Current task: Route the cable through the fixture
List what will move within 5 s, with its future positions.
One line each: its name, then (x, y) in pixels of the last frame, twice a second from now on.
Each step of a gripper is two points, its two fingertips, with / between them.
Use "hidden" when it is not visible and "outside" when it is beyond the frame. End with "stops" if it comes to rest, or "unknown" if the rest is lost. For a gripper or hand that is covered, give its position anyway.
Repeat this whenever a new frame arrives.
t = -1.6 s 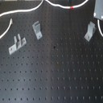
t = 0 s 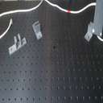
white cable: (56, 6) (56, 6) (56, 6) (56, 6) (57, 6) (57, 6) (58, 5) (58, 5) (58, 4) stops
robot gripper: outside outside (101, 8)/(101, 6) (100, 8)/(101, 7) (97, 13)/(99, 12) (95, 18)/(96, 17) (94, 20)/(95, 18) (93, 21)/(94, 20) (91, 22)/(93, 21) (91, 23)/(92, 21) (90, 23)/(91, 22)

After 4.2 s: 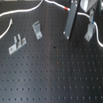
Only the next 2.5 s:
robot gripper: (91, 22)/(93, 21) (90, 23)/(92, 21) (89, 23)/(91, 22) (88, 23)/(90, 22) stops

